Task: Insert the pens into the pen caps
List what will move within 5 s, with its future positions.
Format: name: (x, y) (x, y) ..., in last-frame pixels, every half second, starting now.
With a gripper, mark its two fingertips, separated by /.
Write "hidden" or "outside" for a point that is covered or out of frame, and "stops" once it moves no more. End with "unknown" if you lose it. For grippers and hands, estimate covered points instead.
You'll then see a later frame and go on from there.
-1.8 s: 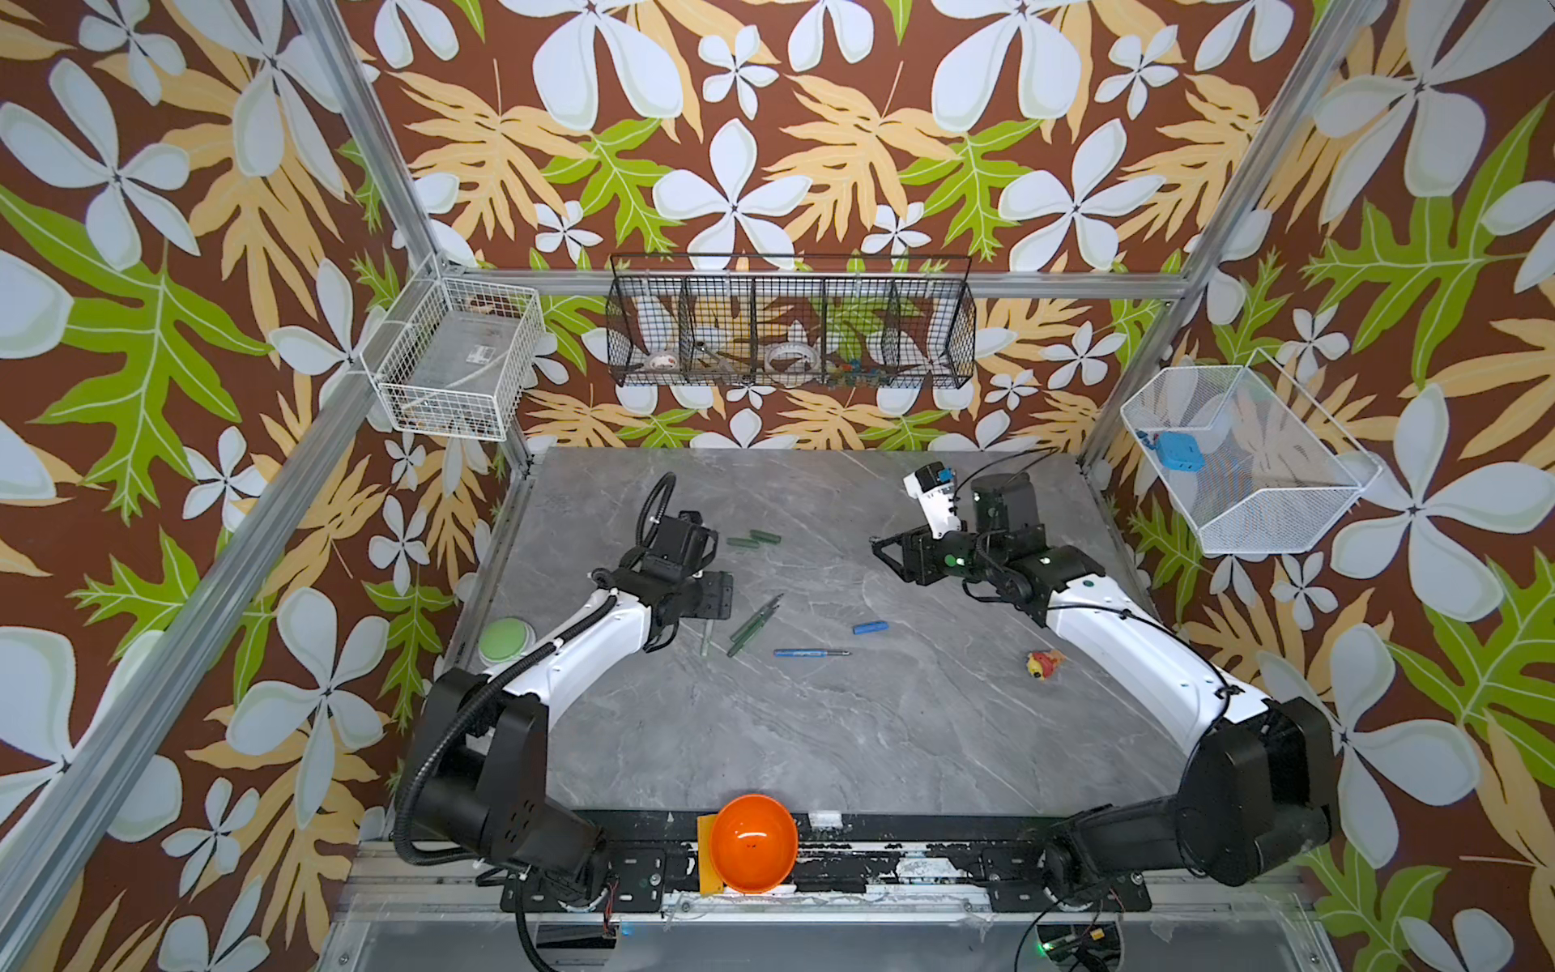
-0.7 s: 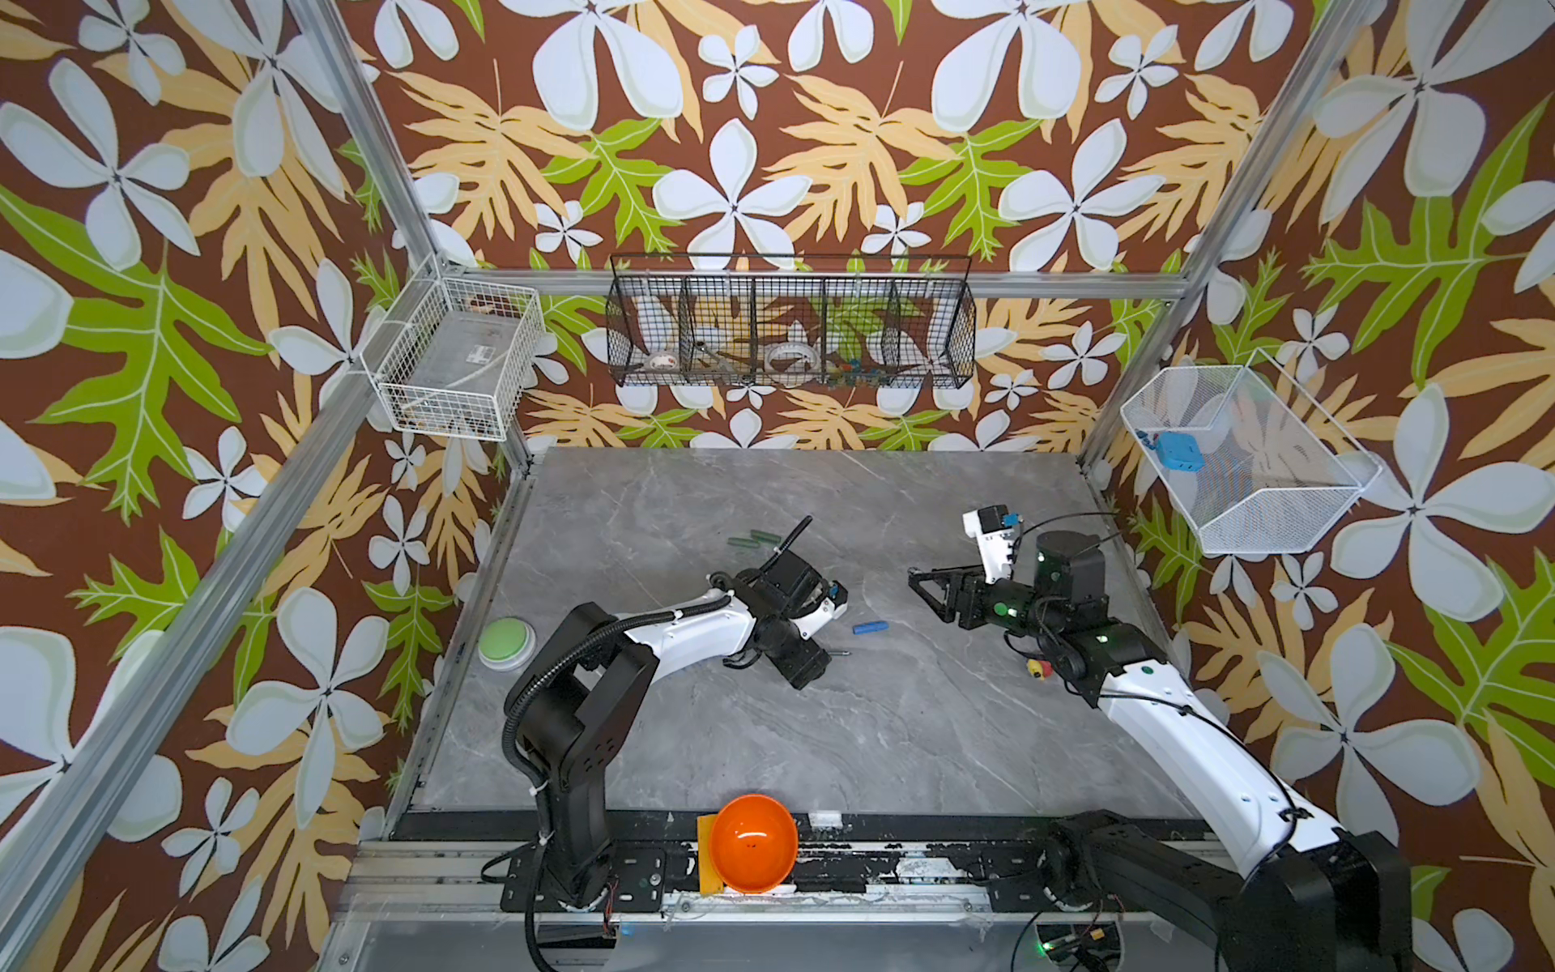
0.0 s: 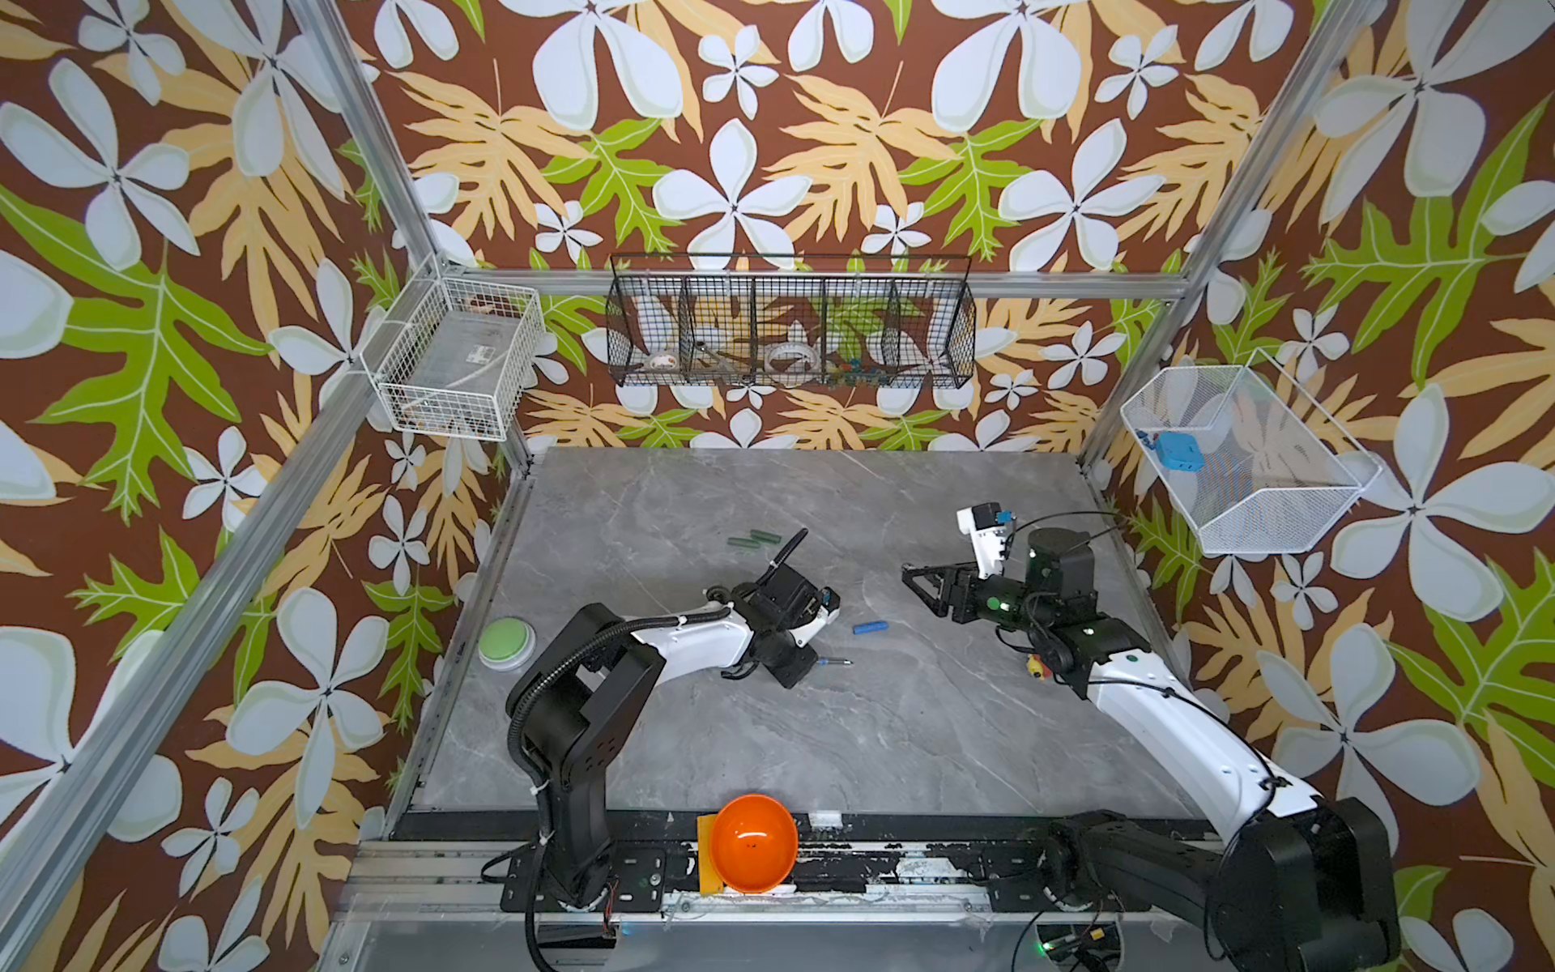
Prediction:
blue pen: (814, 656) (814, 663) (814, 661) (817, 663) (827, 654) (851, 628) (854, 623) (854, 621) (853, 625) (852, 625) (834, 606)
robot's left gripper: (794, 657)/(808, 672) (800, 674)/(816, 688) (802, 669)/(812, 677) (810, 675)/(814, 678) (826, 664)/(829, 667) (855, 636)/(858, 638) (859, 638)/(862, 640) (848, 628)/(873, 642) (849, 636)/(870, 647) (861, 647)/(862, 647) (821, 607)/(826, 609)
robot's right gripper: (905, 575)/(925, 572) (908, 576)/(928, 573) (910, 575)/(931, 572) (916, 581)/(937, 578) (906, 618)/(927, 621) (882, 629)/(899, 640) (860, 603)/(872, 611) (856, 594)/(857, 595) (852, 592)/(853, 592) (852, 590)/(854, 591) (872, 569)/(895, 571)

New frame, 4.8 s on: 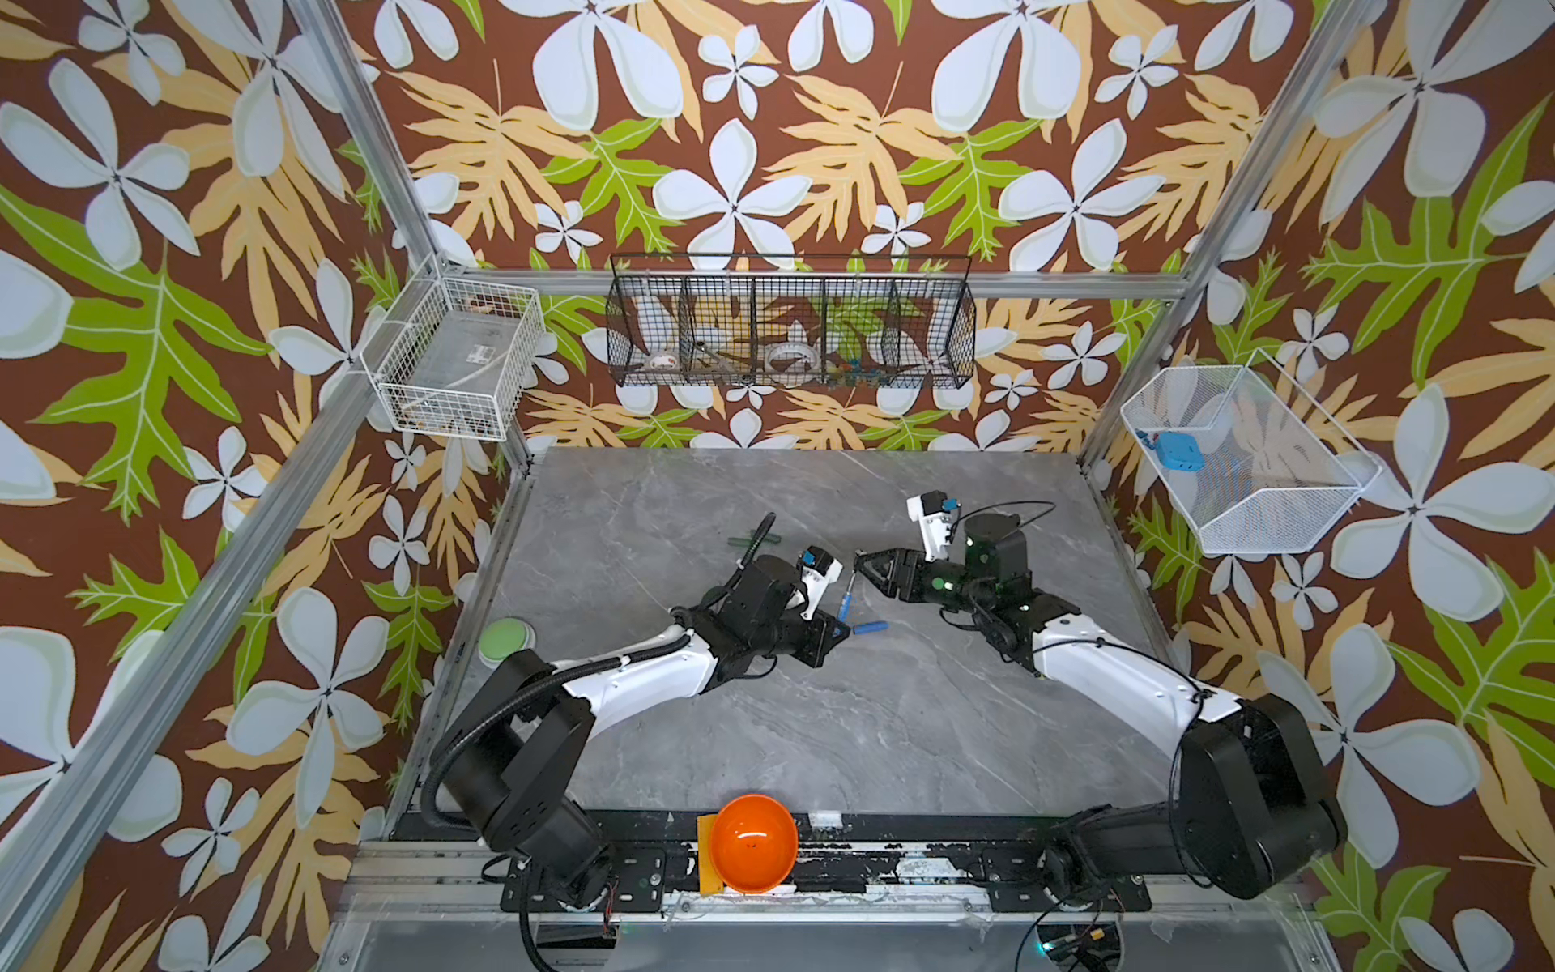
blue pen: (843, 610) (820, 600) (798, 589) (797, 588) (795, 592) (790, 601) (789, 606) (796, 604) (816, 598) (831, 594) (835, 593)
blue pen cap: (870, 627) (870, 627) (870, 627) (870, 625) hidden hidden hidden hidden hidden (873, 550) (867, 526)
robot's left gripper: (843, 630)/(847, 632) (803, 599)/(808, 601) (797, 604)/(802, 606) (796, 607)/(801, 609) (797, 611)/(802, 613) (790, 620)/(795, 623) (791, 623)/(796, 625) (798, 619)/(802, 621) (814, 613)/(819, 616) (835, 608)/(839, 611) (838, 609)/(842, 613)
robot's right gripper: (857, 561)/(874, 563) (866, 619)/(896, 622) (851, 628)/(880, 631) (846, 610)/(874, 611) (852, 627)/(878, 621) (863, 629)/(881, 623) (864, 630)/(880, 624) (867, 625)/(873, 623) (872, 593)/(877, 592) (876, 543)/(881, 542) (867, 523)/(870, 520)

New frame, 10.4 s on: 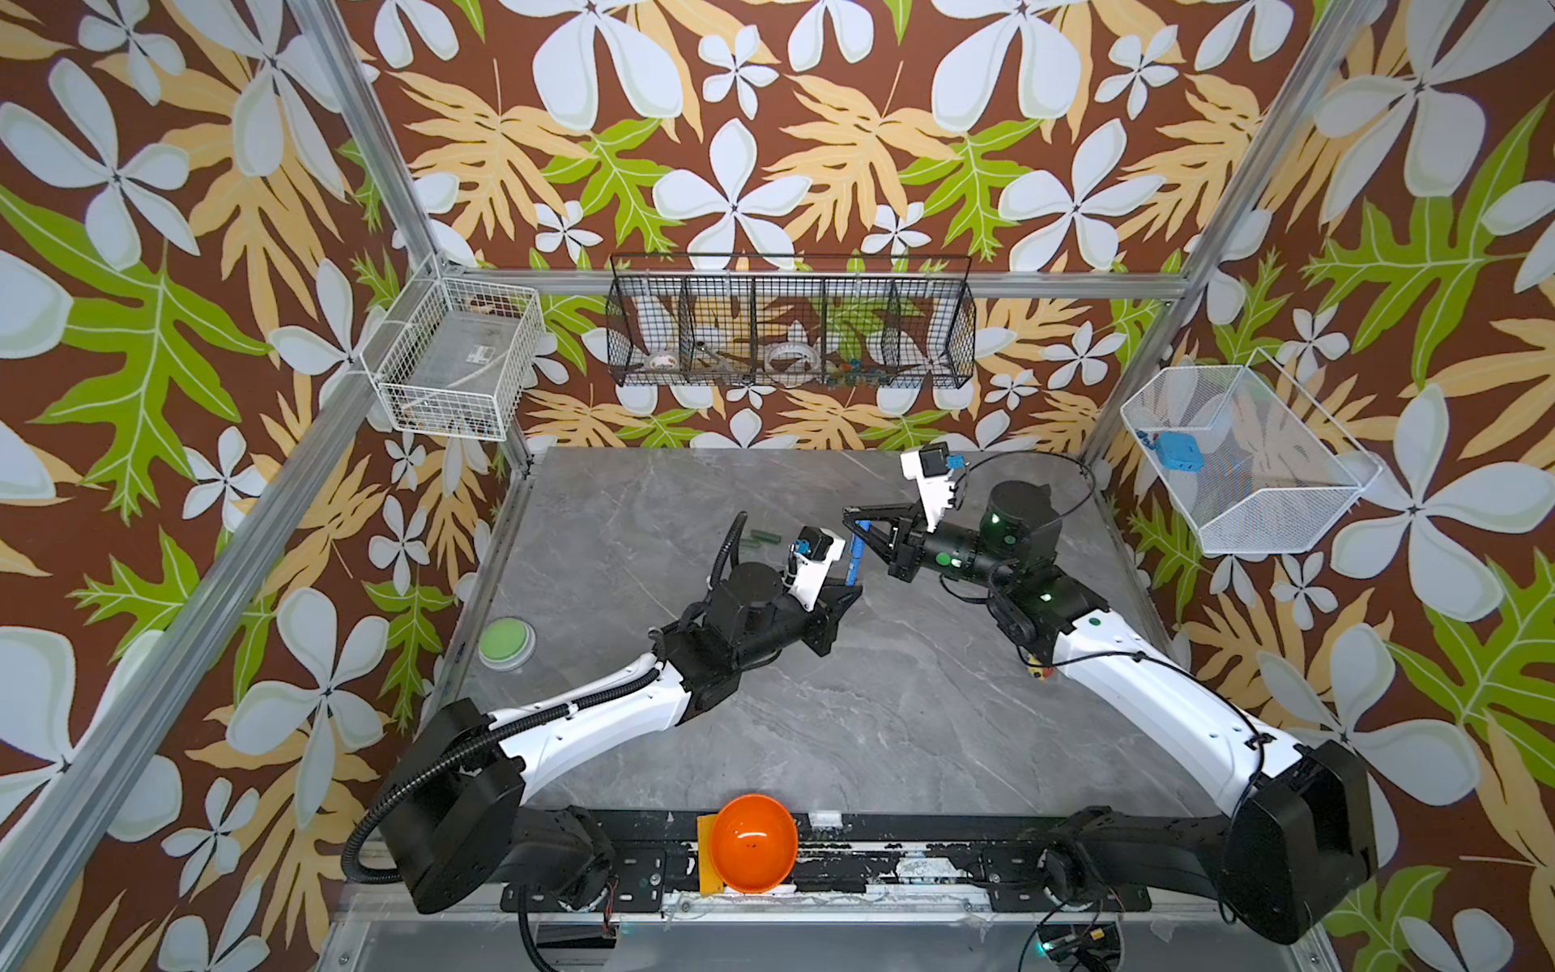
blue pen: (853, 566) (855, 542) (863, 539) (868, 542) (855, 570) (855, 566) (858, 551) (859, 531) (809, 539) hidden hidden
blue pen cap: (858, 542) (863, 520) (872, 517) (877, 519) (860, 543) (858, 536) (863, 520) (865, 500) (815, 509) hidden hidden
robot's left gripper: (855, 585)/(860, 589) (853, 555)/(857, 558) (850, 563)/(854, 567) (865, 556)/(869, 560) (857, 587)/(861, 591) (859, 584)/(863, 588) (861, 572)/(865, 575) (864, 550)/(868, 553) (815, 557)/(819, 560) (685, 611)/(690, 611) (669, 642)/(681, 641)
robot's right gripper: (844, 519)/(845, 518) (853, 500)/(854, 499) (854, 508)/(855, 507) (874, 493)/(875, 492) (860, 519)/(873, 502) (848, 536)/(857, 522) (847, 526)/(848, 525) (849, 512)/(850, 511) (884, 496)/(899, 482) (866, 521)/(879, 511) (861, 532)/(874, 522)

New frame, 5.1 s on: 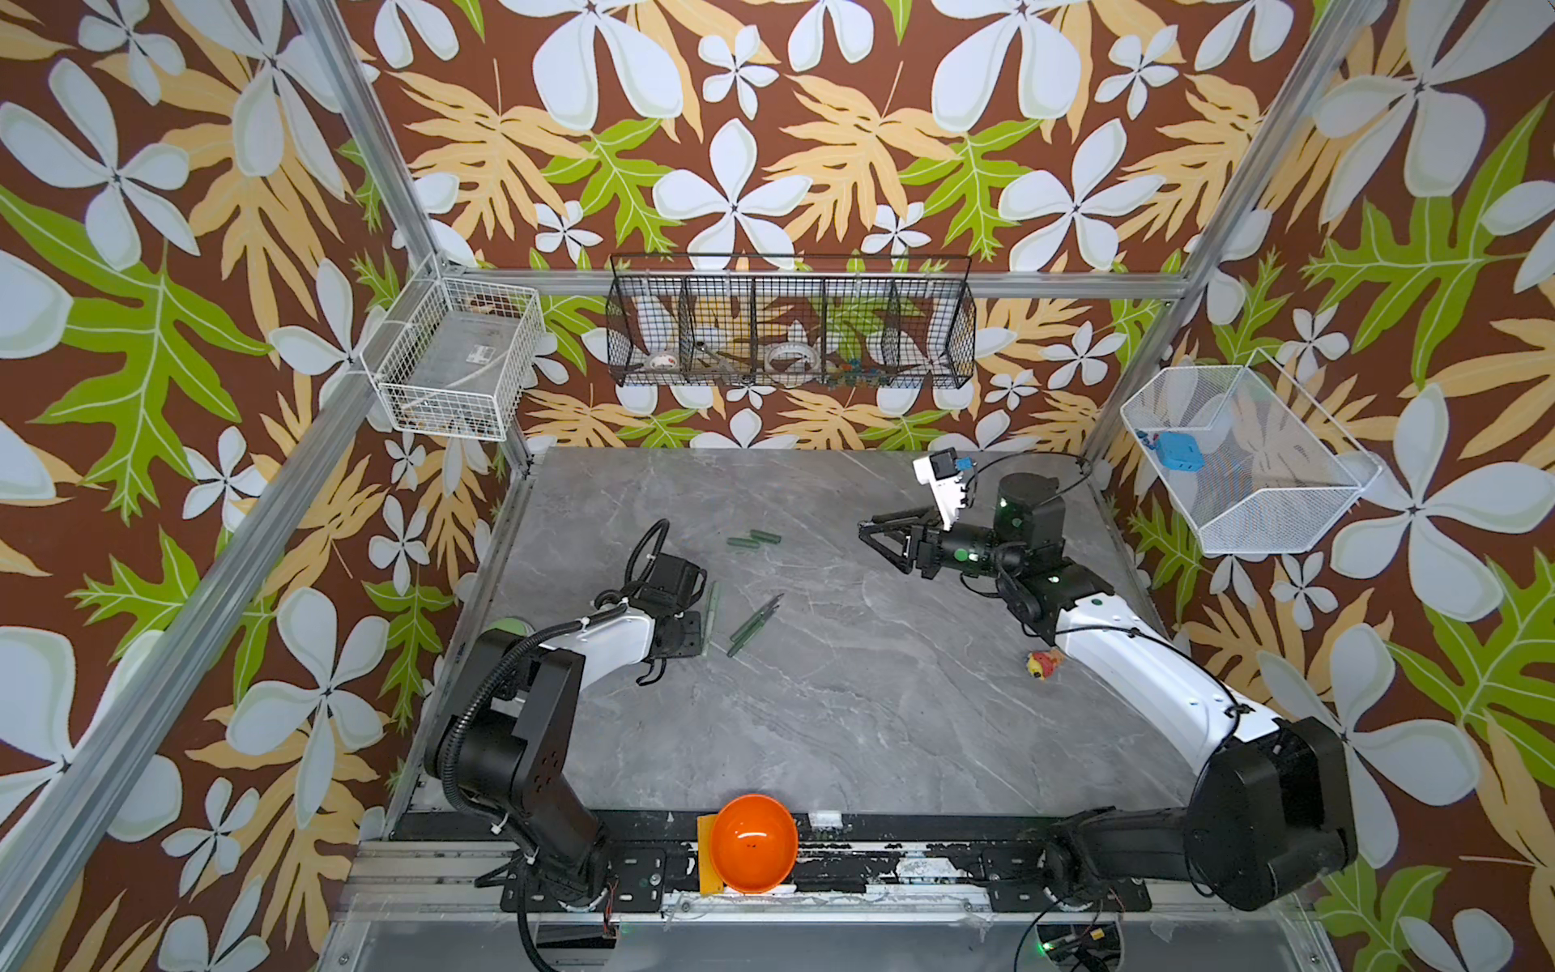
light green pen: (707, 620) (707, 620) (707, 620) (707, 620) (707, 620) (707, 620) (730, 621) (758, 622) (758, 629) (776, 627) (794, 625)
robot's left gripper: (663, 641)/(687, 640) (655, 625)/(706, 620) (659, 617)/(706, 611) (665, 600)/(713, 595) (671, 608)/(682, 607) (674, 637)/(696, 634) (738, 631)/(767, 636) (733, 652)/(762, 657) (739, 646)/(768, 653) (753, 651)/(758, 652) (794, 641)/(798, 641)
robot's right gripper: (861, 532)/(874, 522) (861, 533)/(874, 524) (861, 538)/(874, 529) (862, 540)/(876, 531) (863, 541)/(877, 532) (863, 543)/(878, 535) (867, 554)/(883, 548) (868, 558)/(884, 552) (868, 556)/(884, 550) (869, 557)/(885, 551) (847, 602)/(867, 601)

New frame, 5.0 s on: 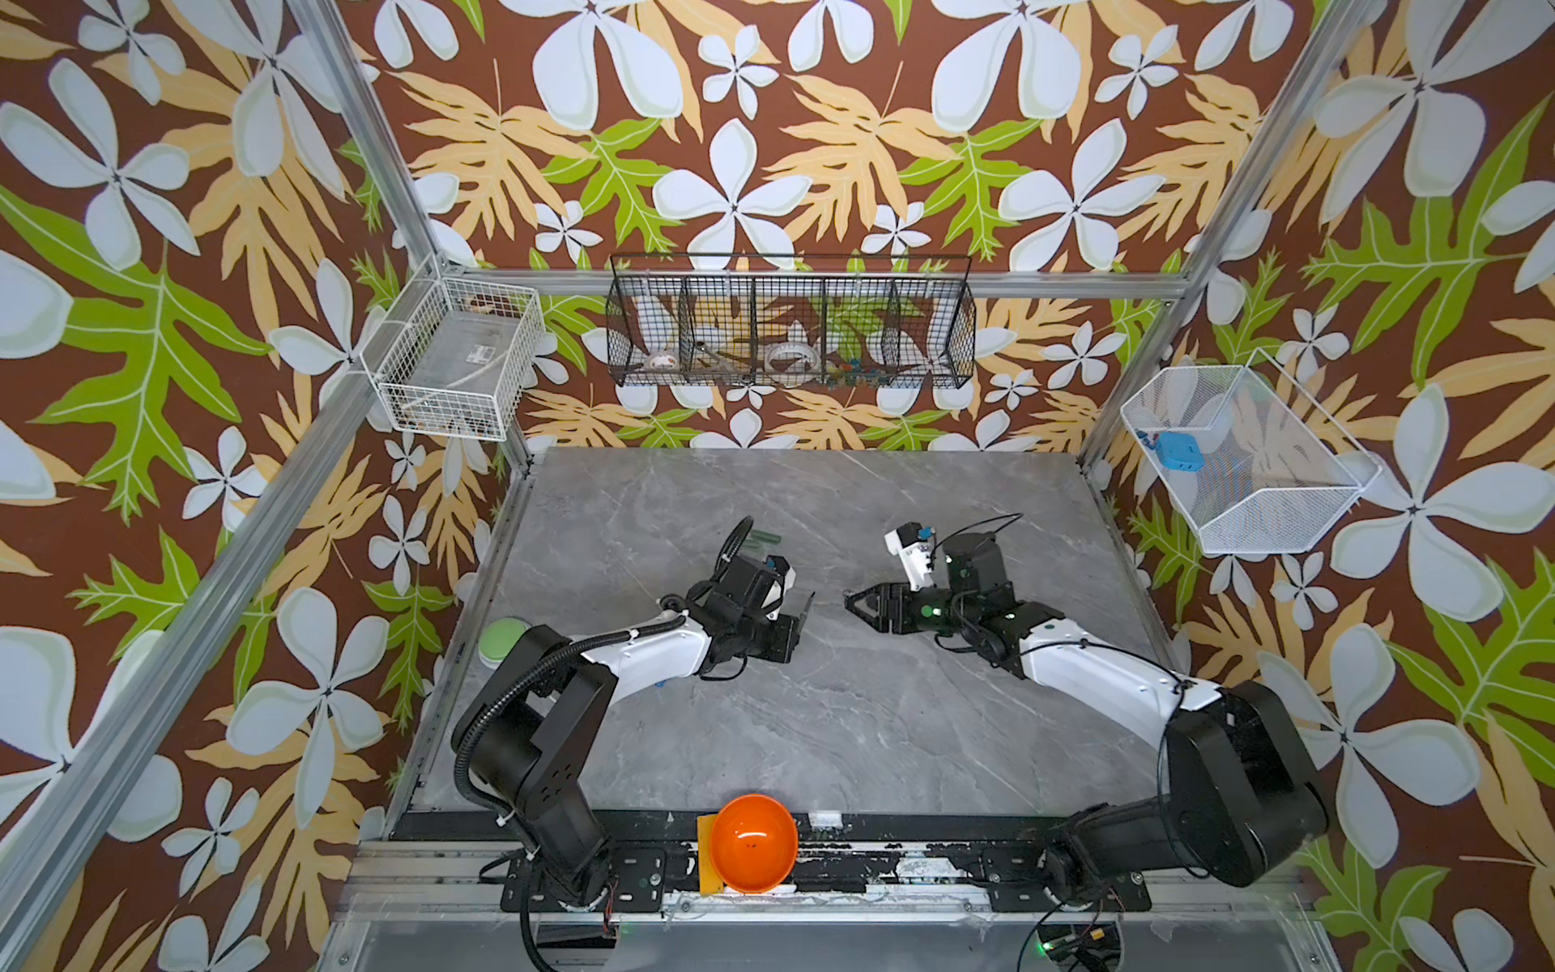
light green pen: (794, 625) (814, 625) (831, 622) (833, 615) (829, 612) (829, 607) (826, 607) (771, 594) (710, 573) stops
robot's left gripper: (794, 641)/(798, 641) (823, 636)/(827, 637) (819, 629)/(851, 638) (821, 626)/(852, 631) (832, 629)/(849, 632) (841, 627)/(845, 628) (842, 624)/(843, 624) (773, 603)/(778, 603) (717, 593)/(723, 594) (715, 601)/(721, 601) (715, 606)/(721, 607)
robot's right gripper: (847, 602)/(867, 601) (823, 606)/(839, 610) (829, 590)/(831, 590) (829, 587)/(830, 588) (822, 581)/(823, 582) (820, 580)/(821, 580) (818, 578)/(819, 578) (796, 505)/(819, 497) (758, 511)/(782, 500) (751, 543)/(774, 531) (765, 544)/(778, 537)

